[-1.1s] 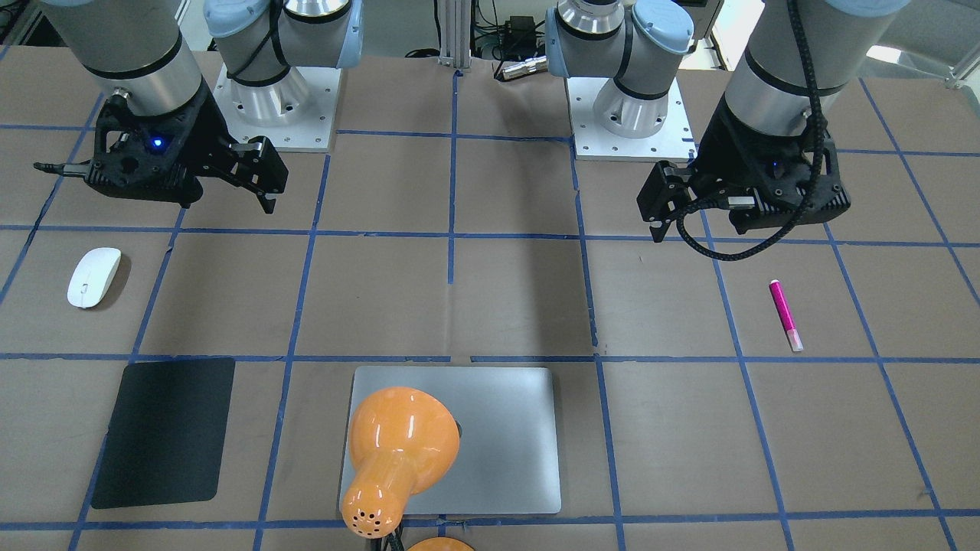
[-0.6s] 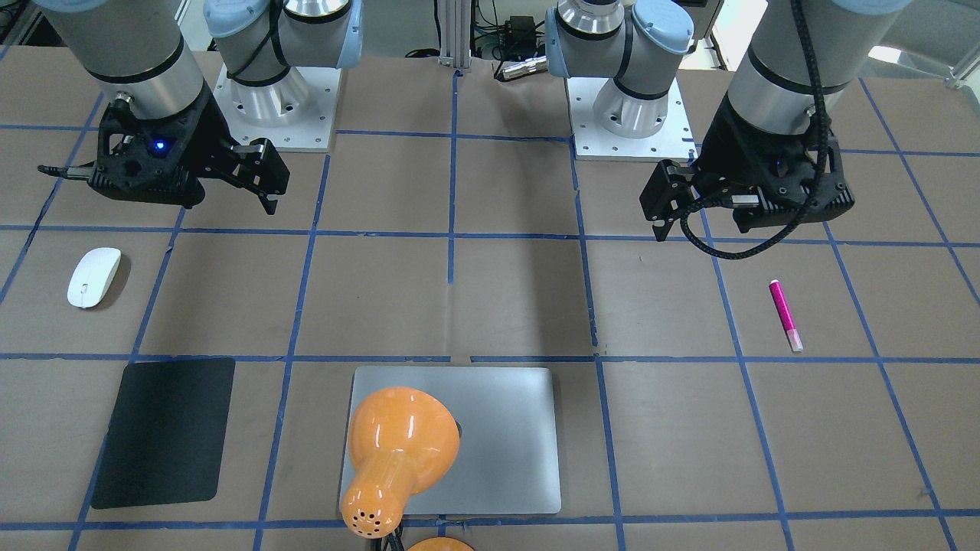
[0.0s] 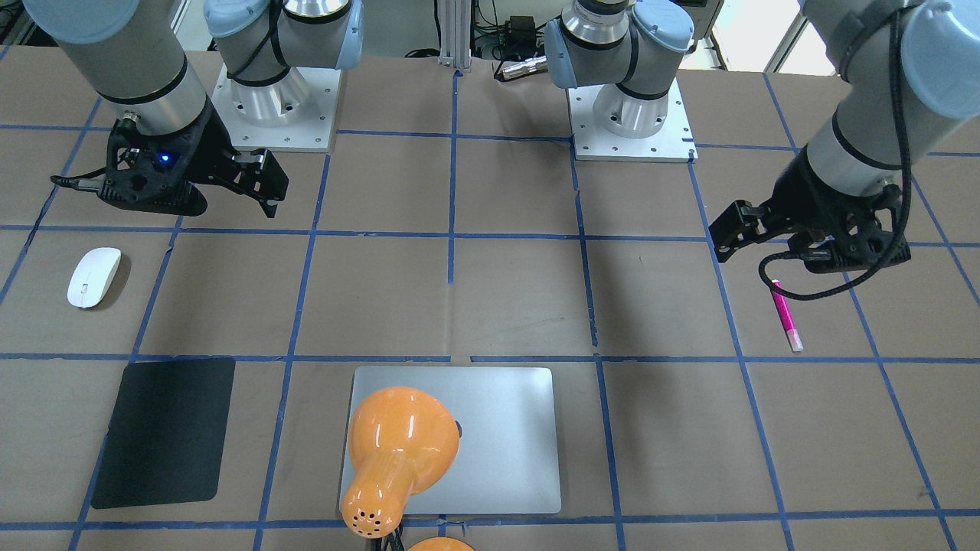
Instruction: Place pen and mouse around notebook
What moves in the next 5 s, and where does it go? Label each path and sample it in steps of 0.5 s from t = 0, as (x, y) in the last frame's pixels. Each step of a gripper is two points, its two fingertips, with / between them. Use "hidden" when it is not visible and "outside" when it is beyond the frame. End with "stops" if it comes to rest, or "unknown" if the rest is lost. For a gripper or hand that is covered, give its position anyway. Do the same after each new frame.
pink pen: (786, 315) (786, 315) (786, 315) (786, 315) (786, 315) (759, 314) (707, 311) (618, 298) (521, 282) (452, 272) (447, 274)
white computer mouse: (93, 277) (93, 277) (93, 277) (93, 277) (93, 277) (92, 278) (91, 278) (89, 316) (88, 361) (98, 396) (132, 405)
robot's left gripper: (787, 250)/(720, 256) (828, 297)/(772, 298) (822, 308)/(775, 311) (802, 311)/(774, 313) (795, 313)/(773, 314) (786, 312)/(778, 313) (724, 309)/(717, 312) (572, 296)/(568, 303) (476, 274)/(474, 281) (450, 267)/(448, 274) (442, 272)/(439, 281)
robot's right gripper: (272, 211)/(201, 205) (171, 218)/(100, 209) (97, 243)/(35, 235) (122, 258)/(66, 254) (121, 265)/(66, 263) (123, 268)/(69, 268) (121, 275)/(74, 274) (84, 282)/(46, 282) (45, 338)/outside (138, 398)/(97, 399) (178, 411)/(140, 410)

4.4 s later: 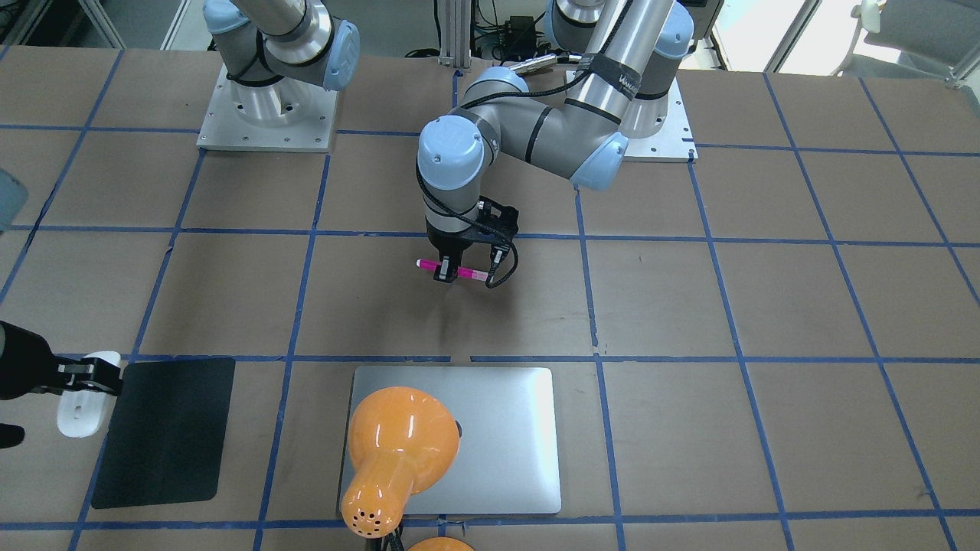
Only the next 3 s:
white computer mouse: (87, 393) (122, 402) (157, 411) (165, 413) stops
robot's left gripper: (455, 268)/(453, 275) (443, 271)/(440, 279) (448, 258)/(435, 294) (494, 221)/(456, 262) (608, 188)/(543, 206) (691, 188)/(617, 186) (691, 192)/(619, 191)
robot's right gripper: (117, 386)/(74, 387) (170, 411)/(131, 410) (192, 408)/(155, 407) (197, 410)/(140, 409) (201, 353)/(129, 355) (263, 236)/(186, 236) (258, 235)/(179, 231)

